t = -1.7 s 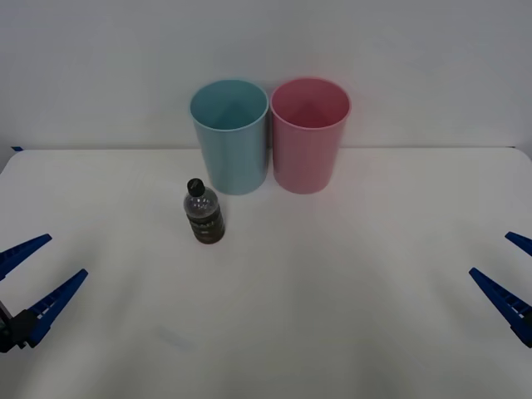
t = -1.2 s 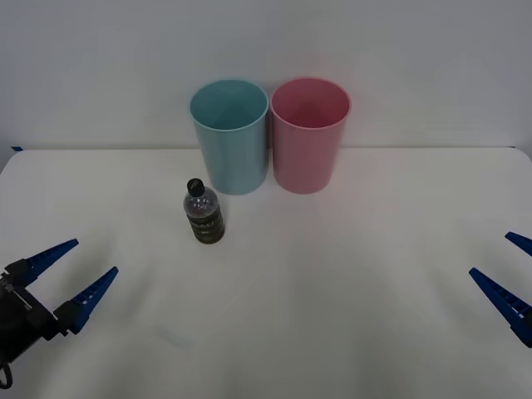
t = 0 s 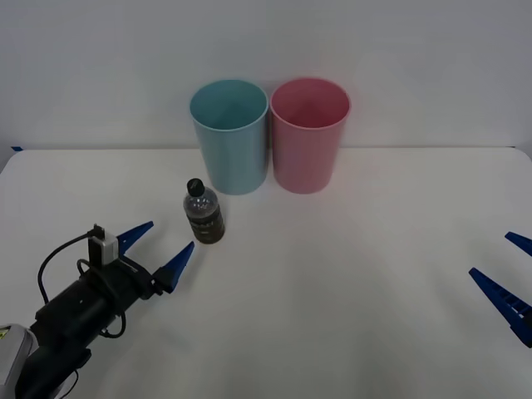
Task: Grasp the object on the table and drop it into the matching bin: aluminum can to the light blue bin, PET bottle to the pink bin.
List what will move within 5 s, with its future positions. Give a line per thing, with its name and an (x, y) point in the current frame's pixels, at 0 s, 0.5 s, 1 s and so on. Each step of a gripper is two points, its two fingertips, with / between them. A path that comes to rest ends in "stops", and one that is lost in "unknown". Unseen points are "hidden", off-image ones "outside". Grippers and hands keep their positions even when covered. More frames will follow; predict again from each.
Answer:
plastic bottle with black cap: (204, 213) (204, 213) (204, 213) (203, 213) (199, 210) (196, 208) (173, 193) (141, 153) (132, 102) (144, 55) (197, 34)
robot's left gripper: (190, 244)/(152, 225) (204, 232)/(168, 213) (220, 224)/(186, 206) (232, 218)/(197, 199) (221, 212)/(208, 205) (218, 209)/(211, 205) (189, 196)/(182, 192) (157, 154)/(150, 151) (150, 107)/(143, 103) (162, 55)/(155, 52) (214, 32)/(207, 30)

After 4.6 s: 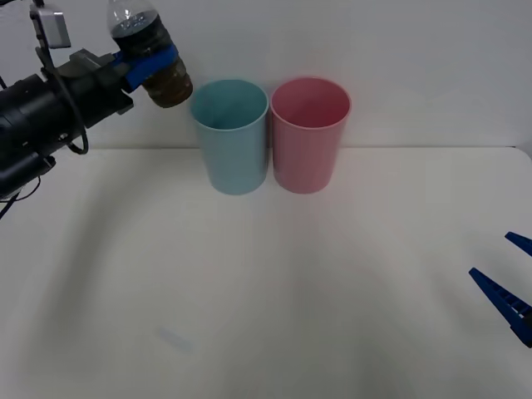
plastic bottle with black cap: (147, 46) (210, 31) (259, 21) (299, 14) (320, 13) (322, 28) (309, 103) (299, 142) stops
robot's left gripper: (167, 46)/(160, 43) (228, 30)/(220, 27) (279, 19)/(272, 15) (321, 16)/(313, 12) (336, 10)/(327, 5) (344, 15)/(326, 6) (357, 21)/(312, 0) (331, 15)/outside (277, 38)/(240, 20) (193, 75)/(160, 54) (119, 130)/(87, 99)

